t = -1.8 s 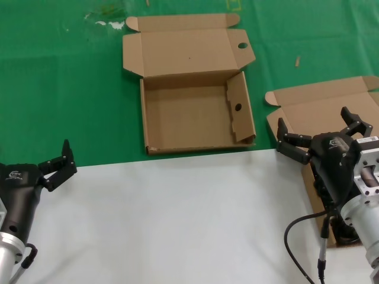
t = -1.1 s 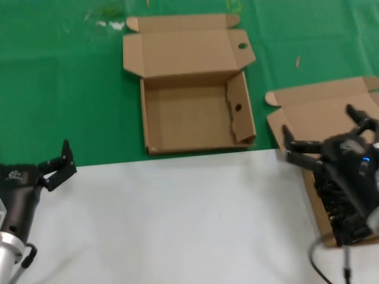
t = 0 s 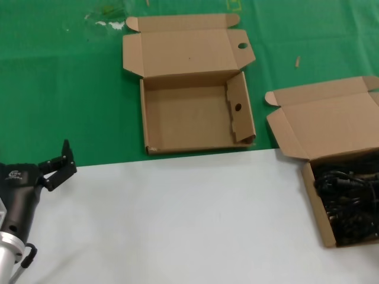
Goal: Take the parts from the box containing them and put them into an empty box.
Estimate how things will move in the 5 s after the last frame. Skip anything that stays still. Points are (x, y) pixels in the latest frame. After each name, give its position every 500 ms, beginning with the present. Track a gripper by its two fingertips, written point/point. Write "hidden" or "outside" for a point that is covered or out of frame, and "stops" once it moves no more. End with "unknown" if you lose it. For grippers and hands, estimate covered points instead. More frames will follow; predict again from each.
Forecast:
bundled black power cord: (352, 185) (352, 186) (352, 185) (351, 179) (310, 145) (233, 123) (199, 118) (191, 104) (188, 101) stops
robot's right gripper: (361, 214)/outside (357, 198)/(373, 149) (359, 201)/(369, 165) (363, 190)/(367, 176) (330, 144)/(333, 135) (224, 126)/(225, 118) (205, 118)/(205, 111) (205, 120)/(205, 108) (207, 127)/(206, 101) (210, 138)/(210, 92) (208, 139)/(218, 85)

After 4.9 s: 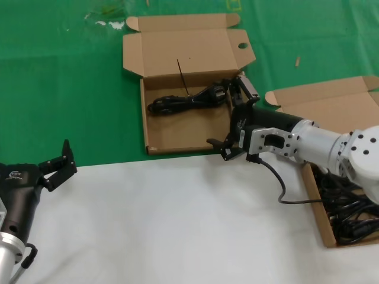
robot's right gripper: (209, 139)/(215, 86) (208, 136)/(232, 82) (218, 130)/(257, 84) (238, 125)/(290, 92) (269, 124)/(328, 106) (283, 125)/(343, 113) stops

